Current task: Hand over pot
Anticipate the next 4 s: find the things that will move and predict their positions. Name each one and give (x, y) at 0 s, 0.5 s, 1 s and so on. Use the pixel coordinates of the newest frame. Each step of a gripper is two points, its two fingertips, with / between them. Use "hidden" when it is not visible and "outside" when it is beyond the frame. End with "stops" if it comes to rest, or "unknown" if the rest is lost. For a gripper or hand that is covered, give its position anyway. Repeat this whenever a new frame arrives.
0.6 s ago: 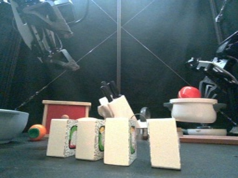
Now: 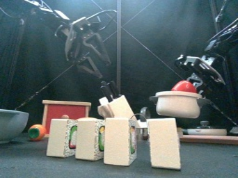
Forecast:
cream wooden pot: (178, 104) (175, 103) (171, 102) (170, 100) (169, 99) (166, 98) (167, 98) (164, 105) (160, 113)
red toy pepper: (184, 92) (181, 90) (178, 88) (177, 87) (176, 86) (172, 84) (172, 85) (170, 92) (167, 103)
left gripper: (102, 77)/(110, 65) (124, 88)/(134, 77) (147, 100)/(159, 90) (147, 100)/(157, 93) (148, 98)/(155, 93) (149, 95)/(152, 94) (149, 95)/(152, 94) (148, 98)/(150, 97) (147, 101)/(149, 100)
right gripper: (188, 95)/(191, 96) (185, 94)/(188, 95) (181, 92)/(184, 93) (179, 90)/(182, 91) (178, 89)/(181, 90) (176, 87)/(179, 88) (176, 87)/(179, 88) (175, 89)/(180, 91) (173, 91)/(180, 95)

